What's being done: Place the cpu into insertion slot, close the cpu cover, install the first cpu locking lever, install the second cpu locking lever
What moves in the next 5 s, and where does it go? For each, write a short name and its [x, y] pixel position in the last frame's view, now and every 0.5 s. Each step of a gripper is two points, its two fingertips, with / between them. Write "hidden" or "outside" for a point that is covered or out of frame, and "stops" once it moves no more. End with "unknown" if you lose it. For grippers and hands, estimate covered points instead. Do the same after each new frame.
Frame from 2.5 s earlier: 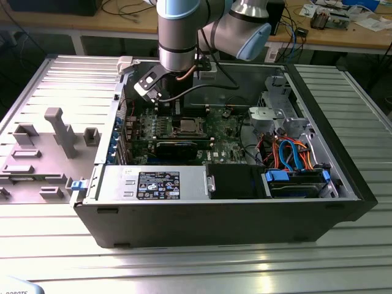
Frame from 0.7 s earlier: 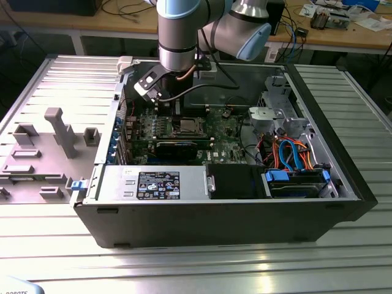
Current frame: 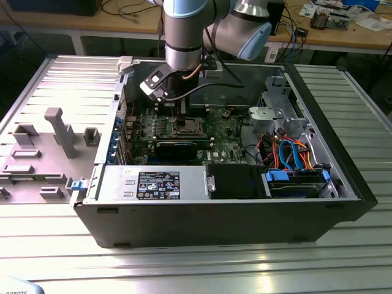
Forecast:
gripper: [181, 124]/[181, 124] [186, 124]/[186, 124] [188, 124]/[188, 124] [188, 124]/[188, 124] [188, 124]/[188, 124] [188, 123]/[188, 123] [189, 120]/[189, 120] [189, 117]/[189, 117] [189, 114]/[189, 114] [189, 112]/[189, 112] [189, 110]/[189, 109]

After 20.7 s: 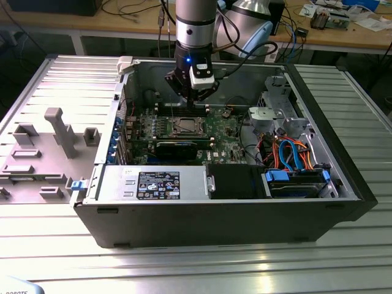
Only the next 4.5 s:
gripper: [191, 109]/[190, 109] [191, 109]/[190, 109] [190, 109]/[190, 109] [190, 109]/[190, 109] [190, 109]/[190, 109] [190, 109]/[190, 109] [190, 109]/[190, 109] [188, 109]/[188, 109] [185, 109]/[184, 109] [179, 109]/[179, 109]

